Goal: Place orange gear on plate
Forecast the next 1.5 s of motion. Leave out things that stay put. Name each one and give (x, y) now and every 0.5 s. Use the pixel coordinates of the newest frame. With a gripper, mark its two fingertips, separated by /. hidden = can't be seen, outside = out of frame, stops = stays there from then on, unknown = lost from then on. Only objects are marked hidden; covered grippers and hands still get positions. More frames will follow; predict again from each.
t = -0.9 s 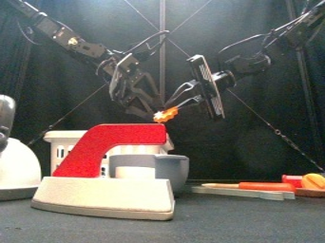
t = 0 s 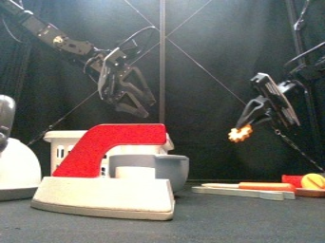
orange gear: (240, 133) (254, 155) (268, 177) (269, 179)
robot's right gripper: (251, 127)/(257, 134) (268, 155)/(276, 161) (263, 167)/(274, 174) (259, 167)/(278, 177)

